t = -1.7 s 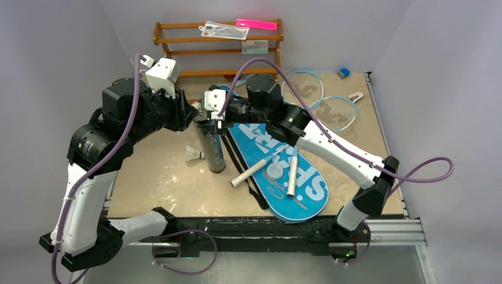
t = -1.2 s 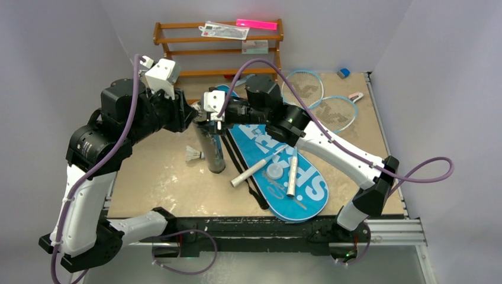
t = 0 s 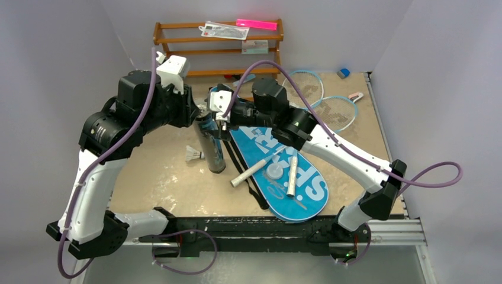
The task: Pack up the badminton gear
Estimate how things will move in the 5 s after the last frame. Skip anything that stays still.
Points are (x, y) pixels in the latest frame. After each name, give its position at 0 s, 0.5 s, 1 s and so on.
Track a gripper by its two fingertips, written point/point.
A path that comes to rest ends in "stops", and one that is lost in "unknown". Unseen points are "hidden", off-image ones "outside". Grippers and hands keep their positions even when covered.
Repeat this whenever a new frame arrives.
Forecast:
robot's left gripper: (192, 108)/(199, 110) (194, 106)/(201, 108) (194, 106)/(202, 108) (191, 103)/(205, 108) (182, 99)/(194, 103) (187, 105)/(188, 105) (194, 102)/(195, 102) (198, 103)/(199, 104) (199, 87)/(201, 87) (198, 106)/(199, 106) (183, 91)/(202, 96)
robot's right gripper: (202, 129)/(204, 101) (204, 125)/(216, 98) (200, 127)/(212, 104) (198, 129)/(206, 111) stops

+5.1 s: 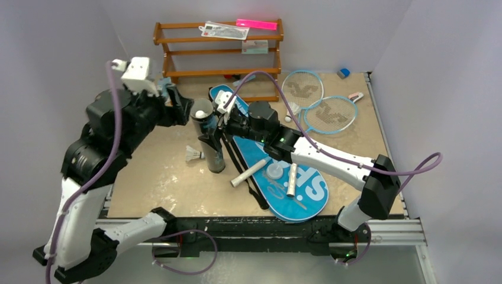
white shuttlecock: (293, 111) (293, 111) (293, 111) (293, 111) hidden hidden (247, 132) stops
robot's left gripper: (167, 97)/(191, 99) (145, 137)/(166, 131) (155, 162)/(173, 154) (162, 167)/(186, 157) (159, 160)/(183, 150) (161, 157)/(185, 150) (171, 158)/(194, 156) stops
robot's right gripper: (199, 136)/(210, 113) (221, 140)/(235, 116) (271, 126)/(288, 121) (280, 111)/(294, 116) (282, 116)/(292, 121) (286, 117)/(291, 119) (252, 140)/(256, 137) (246, 139)/(257, 133) (246, 148)/(260, 139) (247, 145)/(258, 138) (248, 141)/(254, 137)

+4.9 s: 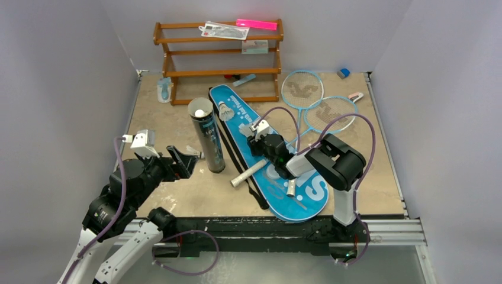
dark shuttlecock tube: (209, 136) (209, 136) (209, 136) (208, 135) (204, 132) (201, 130) (206, 134) (216, 153) (221, 164) (222, 168) (222, 169)
white shuttlecock: (201, 113) (201, 113) (201, 113) (200, 112) (193, 109) (187, 105) (214, 118) (238, 148) hidden hidden hidden
white shuttlecock: (247, 131) (249, 127) (256, 123) (260, 128) (262, 130) (263, 133) (264, 136) (272, 151) (271, 166) (267, 171) (265, 173)
white shuttlecock: (194, 154) (194, 154) (194, 154) (194, 154) (193, 155) (193, 155) (171, 128) (179, 123) stops
robot's left gripper: (175, 157)/(197, 156) (175, 153)/(198, 154) (183, 144)/(207, 157) (192, 137)/(215, 152) (199, 129)/(221, 143) (195, 118)/(215, 128) (205, 120)/(218, 134) (221, 146)/(225, 164) (225, 157)/(226, 175) (227, 160)/(228, 179) (229, 162)/(229, 181)
robot's right gripper: (248, 142)/(255, 137) (250, 134)/(255, 132) (258, 132)/(263, 130) (263, 137)/(268, 134) (265, 140)/(270, 137) (267, 142)/(271, 139) (268, 145)/(272, 141) (279, 159)/(283, 155) (280, 176)/(283, 172) (275, 179)/(278, 176) (273, 180)/(276, 176)

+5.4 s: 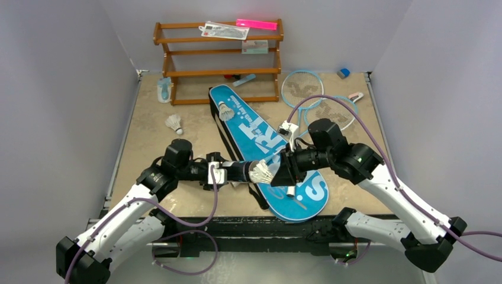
white shuttlecock: (263, 173) (263, 173) (264, 173) (263, 174) (263, 176) (263, 178) (262, 180) (261, 181) (260, 176) (260, 163) (259, 154)
robot's left gripper: (229, 163)/(229, 181) (228, 162)/(228, 180) (228, 162)/(228, 180) (229, 164)/(228, 182) (229, 164)/(228, 183) (229, 165)/(228, 183) (229, 168)/(227, 186) (229, 169)/(227, 187) (228, 166)/(227, 184) (224, 159)/(227, 177) (223, 151)/(227, 169)
robot's right gripper: (272, 182)/(274, 179) (272, 183)/(274, 180) (272, 183)/(275, 180) (271, 184)/(274, 181) (270, 187)/(273, 183) (270, 190)/(272, 187) (270, 192)/(272, 189) (267, 190)/(269, 188) (263, 190)/(271, 181) (264, 173)/(277, 158) (264, 159)/(276, 142)

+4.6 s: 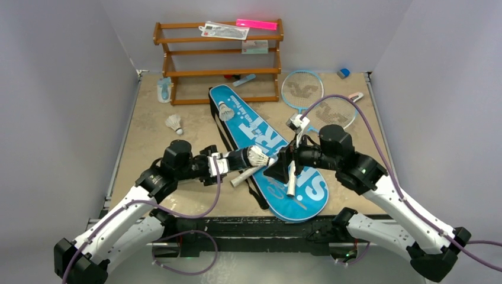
robot's right gripper: (264, 170)/(277, 154) (263, 156)/(274, 139) (262, 159)/(270, 145) (264, 156)/(265, 153) (263, 160)/(265, 156) (263, 163)/(265, 159) stops

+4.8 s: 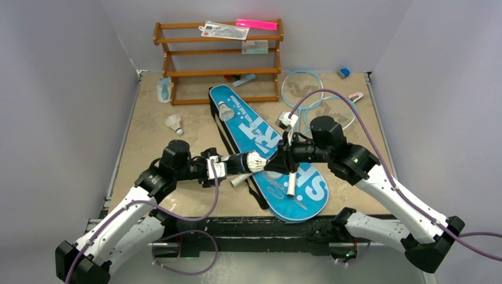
dark shuttlecock tube: (221, 166) (221, 166) (220, 166) (220, 166) (220, 166) (220, 165) (212, 158) (183, 141) (146, 121) (138, 119) (130, 120)
white shuttlecock: (256, 162) (255, 162) (254, 163) (251, 163) hidden hidden (235, 136) (198, 112) (139, 76) (126, 73) (115, 72)
robot's left gripper: (224, 158)/(226, 176) (223, 159)/(225, 177) (223, 159)/(225, 177) (223, 159)/(225, 177) (223, 159)/(225, 177) (222, 158)/(224, 176) (219, 150)/(225, 168) (175, 117)/(195, 124) (134, 113)/(156, 110) (118, 112)/(141, 107) (109, 111)/(134, 105)
robot's right gripper: (265, 166)/(267, 162) (264, 166)/(266, 162) (258, 165)/(261, 162) (254, 164)/(256, 161) (248, 164)/(250, 161) (244, 166)/(250, 158) (253, 156)/(268, 141) (246, 134)/(260, 125) (205, 137)/(217, 128) (179, 132)/(191, 125) (175, 135)/(187, 127)

